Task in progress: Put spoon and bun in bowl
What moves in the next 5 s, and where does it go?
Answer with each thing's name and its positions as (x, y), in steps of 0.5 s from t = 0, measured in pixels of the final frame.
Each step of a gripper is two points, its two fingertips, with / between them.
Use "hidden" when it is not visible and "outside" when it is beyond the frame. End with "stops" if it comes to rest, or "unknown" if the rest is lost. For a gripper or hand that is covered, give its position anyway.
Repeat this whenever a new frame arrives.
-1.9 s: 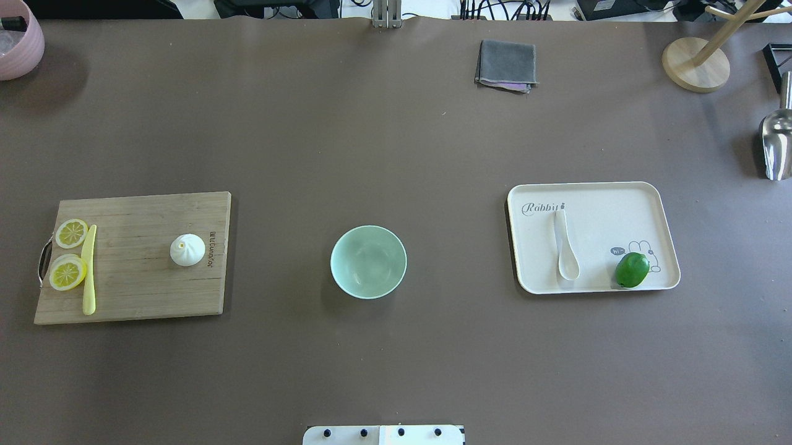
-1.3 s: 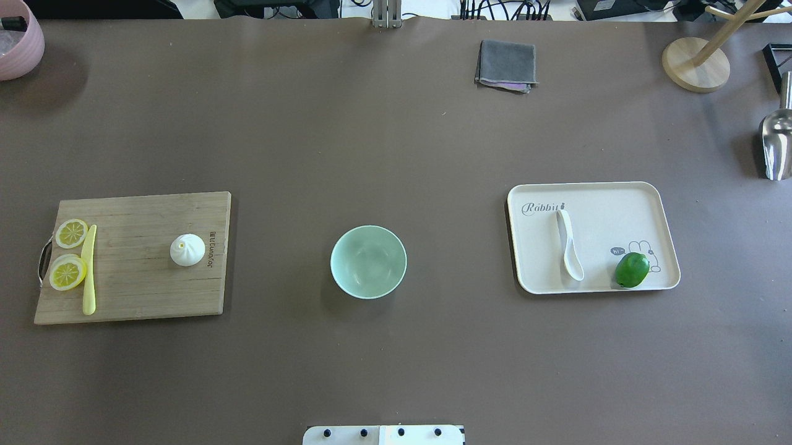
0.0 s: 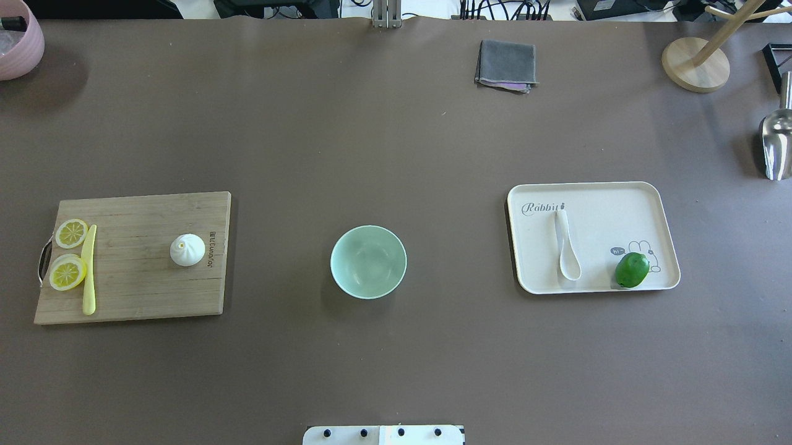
white steamed bun: (187, 250) (187, 250) (187, 250) (187, 250) (189, 250) (201, 244) (239, 228) (309, 228) (356, 246) (371, 261) (361, 268)
robot's left gripper: outside (84, 126)/(116, 145) (151, 184)/(183, 207) (173, 231)/(205, 258) (175, 236)/(206, 262) (192, 241)/(206, 253) (234, 223)/(243, 231) (303, 215)/(314, 222) (361, 262)/(376, 270) (353, 258)/(389, 280) (298, 211)/(335, 231)
robot's right gripper: outside (733, 172)/(783, 175) (668, 194)/(716, 199) (660, 198)/(708, 202) (658, 197)/(706, 201) (659, 195)/(707, 199) (659, 195)/(707, 199) (659, 195)/(707, 199) (659, 195)/(707, 199) (654, 192)/(702, 196) (612, 193)/(658, 201)

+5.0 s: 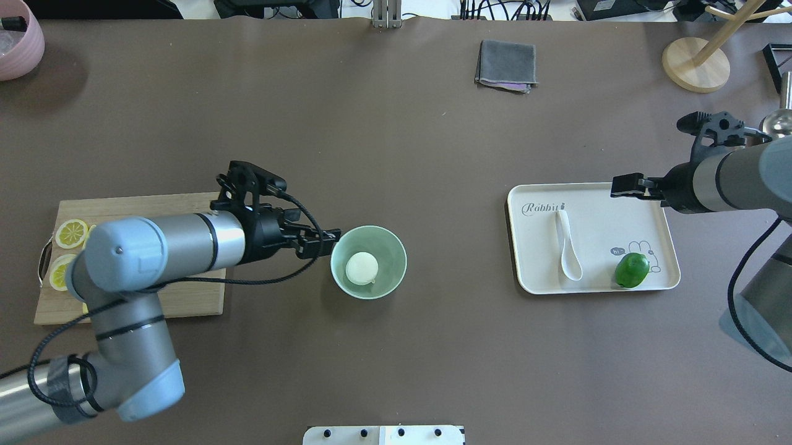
white ceramic spoon: (569, 247) (569, 247) (569, 247) (568, 247) (564, 244) (552, 238) (490, 222) hidden hidden hidden (390, 257)
robot's left gripper: (300, 212)/(337, 232) (148, 149)/(179, 172) (93, 144)/(124, 170) stops
robot's right gripper: (613, 193)/(659, 201) (562, 214)/(606, 221) (557, 227)/(589, 230) (556, 230)/(581, 232) (555, 227)/(559, 227) (551, 217)/(555, 218) (491, 199)/(494, 201) (402, 221)/(405, 223) (379, 236)/(382, 238) (388, 239)/(391, 241) (392, 231)/(402, 238)

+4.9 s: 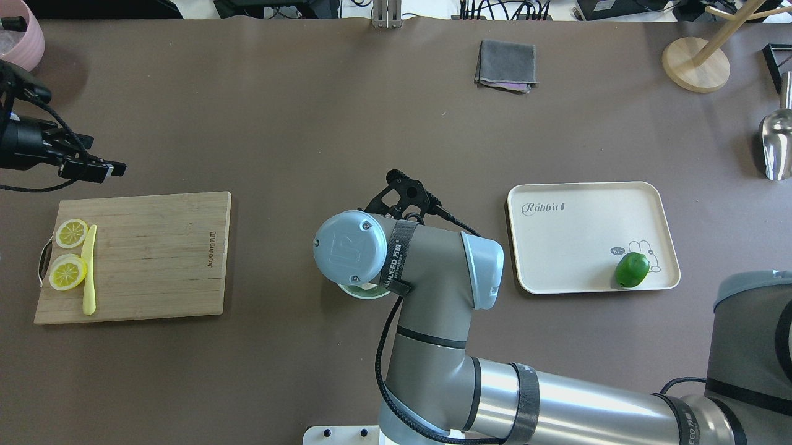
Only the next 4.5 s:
robot's left gripper: (94, 143)/(124, 169) (93, 144)/(123, 169) (51, 137)/(85, 159) outside outside outside outside outside stops
robot's right gripper: (393, 235)/(397, 238) (383, 211)/(419, 233) (475, 168)/(525, 180) (612, 144)/(666, 138) (735, 158)/(786, 143) outside outside outside stops

